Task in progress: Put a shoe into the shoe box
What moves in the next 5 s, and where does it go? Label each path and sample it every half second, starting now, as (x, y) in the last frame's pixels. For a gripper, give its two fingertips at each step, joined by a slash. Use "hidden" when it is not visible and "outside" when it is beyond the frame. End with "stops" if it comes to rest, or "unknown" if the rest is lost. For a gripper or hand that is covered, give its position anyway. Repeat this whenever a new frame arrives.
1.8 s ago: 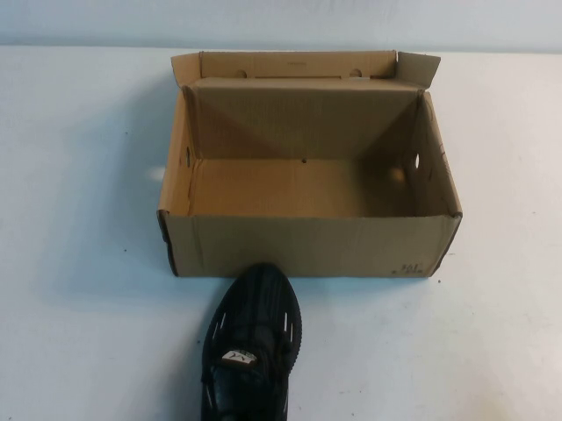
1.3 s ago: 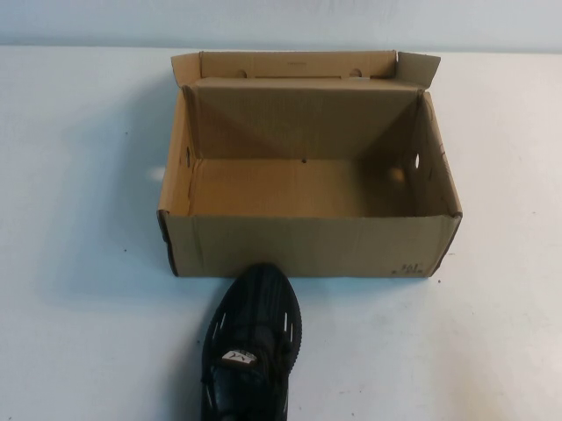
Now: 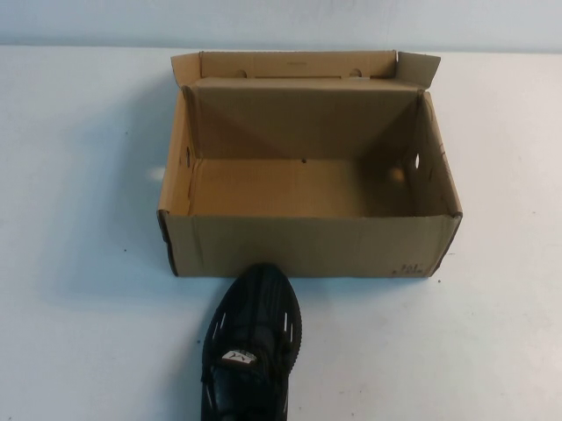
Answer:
black sneaker: (249, 365) (249, 365) (249, 365) (249, 365) (249, 365) (249, 365) (249, 365) (249, 365) (207, 368) (185, 266) (214, 223)
robot's left gripper: outside outside outside (42, 283)/(42, 283) (74, 309)/(74, 309) (64, 286)/(64, 286) (48, 288)/(48, 288) (47, 294)/(47, 294) (19, 244)/(26, 247) outside/(50, 232) (6, 177)/(77, 235)
robot's right gripper: outside outside outside (542, 222)/(542, 222) (499, 239)/(499, 239) (332, 381)/(335, 368) (250, 386)/(268, 339) (247, 372)/(252, 360) (203, 335)/(205, 332) (189, 195)/(191, 192) (268, 122)/(271, 121)

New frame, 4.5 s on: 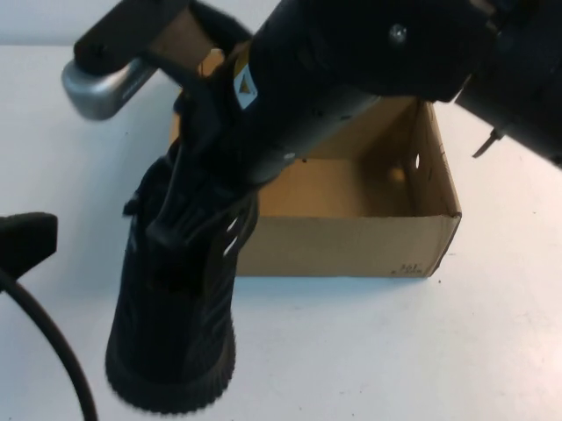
black sneaker: (185, 266) (214, 223) (242, 181) (249, 171) (253, 168) (264, 171) (257, 189) (240, 182) (236, 224) (248, 240) (255, 244)
robot's left gripper: outside/(50, 232) (6, 177)/(77, 235) (119, 164)/(172, 220) (195, 150)/(249, 199) (204, 150)/(258, 185) (228, 161)/(232, 163) (214, 182)/(217, 184) (176, 167)/(178, 171) (183, 216)/(185, 220) (193, 221)/(194, 225) (202, 220)/(203, 225)
robot's right gripper: (189, 195)/(191, 192) (268, 122)/(271, 121) (263, 85)/(266, 83) (267, 94)/(269, 93) (263, 97)/(266, 96) (263, 98)/(266, 97) (246, 89)/(277, 59) (281, 60)/(294, 7) (316, 202)/(320, 162) (306, 226)/(316, 148) (278, 254)/(289, 183)

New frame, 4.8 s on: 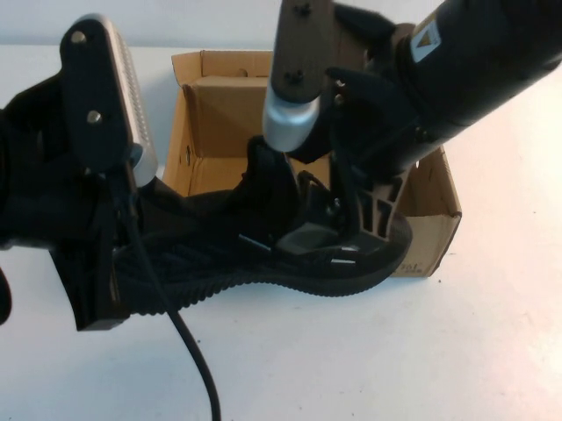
black sneaker: (256, 242) (254, 246) (269, 241) (302, 193) (323, 106) (312, 156) (309, 178) (306, 171) (303, 168) (300, 165) (299, 165)
robot's left gripper: (196, 220)/(198, 225) (202, 220)/(203, 225) (184, 133)/(232, 202) (58, 95)/(111, 124) (63, 203)/(64, 203) (63, 212)/(63, 212) (62, 216)/(62, 216) (68, 220)/(69, 220) (70, 223)/(70, 223) (106, 209)/(106, 209) (101, 238)/(101, 238)
robot's right gripper: (286, 243)/(297, 167) (280, 229)/(283, 210) (285, 224)/(286, 218) (344, 172)/(346, 168) (345, 89)/(347, 85) (324, 134)/(325, 131) (319, 157)/(321, 154) (311, 151)/(313, 148) (296, 125)/(313, 105) (305, 31)/(308, 28) outside

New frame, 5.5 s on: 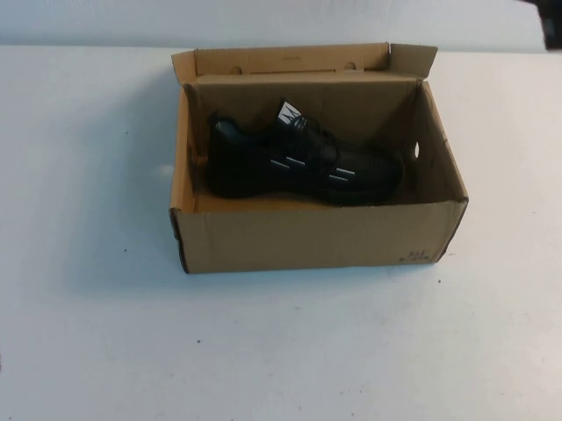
robot's left gripper: outside (9, 268)/(10, 269) (10, 268)/(10, 269) (23, 285)/(23, 285) outside outside stops
robot's right gripper: outside outside outside outside outside (560, 329)/(560, 329) (559, 334)/(559, 334) outside outside outside outside

